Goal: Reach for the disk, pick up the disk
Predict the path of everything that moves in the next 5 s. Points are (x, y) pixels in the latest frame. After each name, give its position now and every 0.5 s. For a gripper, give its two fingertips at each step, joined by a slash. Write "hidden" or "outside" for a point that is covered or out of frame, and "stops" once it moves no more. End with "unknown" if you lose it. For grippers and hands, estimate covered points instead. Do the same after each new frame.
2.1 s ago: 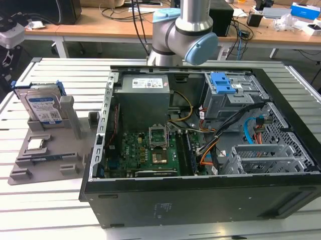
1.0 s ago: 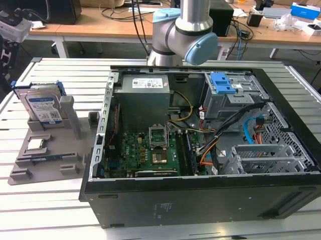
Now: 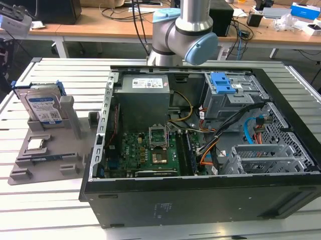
black two-finger gripper: (6, 94)/(12, 86) (6, 94)/(11, 86) (6, 94)/(10, 85) (5, 95)/(9, 84) (4, 95)/(9, 84) (4, 96)/(9, 83) (5, 95)/(11, 82) (7, 93)/(15, 81) (9, 92)/(18, 79) (11, 90)/(21, 78) (16, 92)/(25, 79)

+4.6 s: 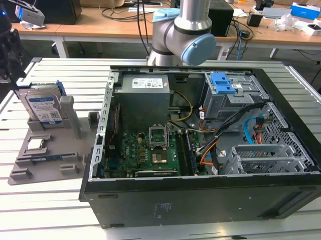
black two-finger gripper: (11, 90)/(22, 77) (17, 92)/(26, 80) (23, 94)/(31, 82) (26, 98)/(33, 86) (30, 102)/(35, 89) (32, 105)/(37, 91) (32, 105)/(37, 92) (33, 106)/(37, 94) (34, 105)/(37, 95) stops

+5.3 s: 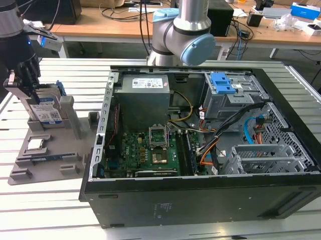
hard disk in blue caddy: (44, 104) (43, 103) (43, 101) (42, 99) (40, 96) (39, 94) (38, 91) (36, 87) (35, 83) (33, 79) (32, 76)
black two-finger gripper: (34, 104)/(37, 97) (33, 103)/(36, 95) (33, 101)/(35, 94) (31, 98)/(34, 91) (29, 95)/(32, 88) (28, 91)/(31, 85) (26, 88)/(29, 81) (24, 85)/(27, 77) (22, 81)/(25, 74) (20, 76)/(23, 69) (17, 72)/(21, 65)

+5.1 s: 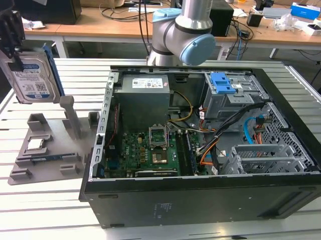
hard disk in blue caddy: (32, 75) (29, 70) (26, 63) (23, 56) (20, 48) (16, 39) (12, 30) (10, 23) (7, 16) (5, 9) (3, 4)
black two-finger gripper: (17, 71)/(21, 64) (14, 66)/(18, 58) (11, 58)/(14, 51) (7, 50)/(11, 44) (3, 42)/(7, 35) outside outside outside outside outside outside

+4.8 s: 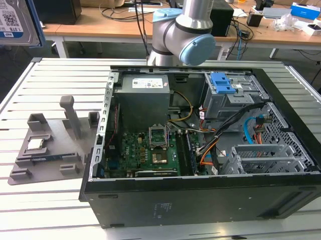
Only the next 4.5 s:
hard disk in blue caddy: (3, 5) (2, 3) (6, 1) (14, 1) (26, 1) (38, 1) (48, 2) (60, 2) (73, 2) (85, 2)

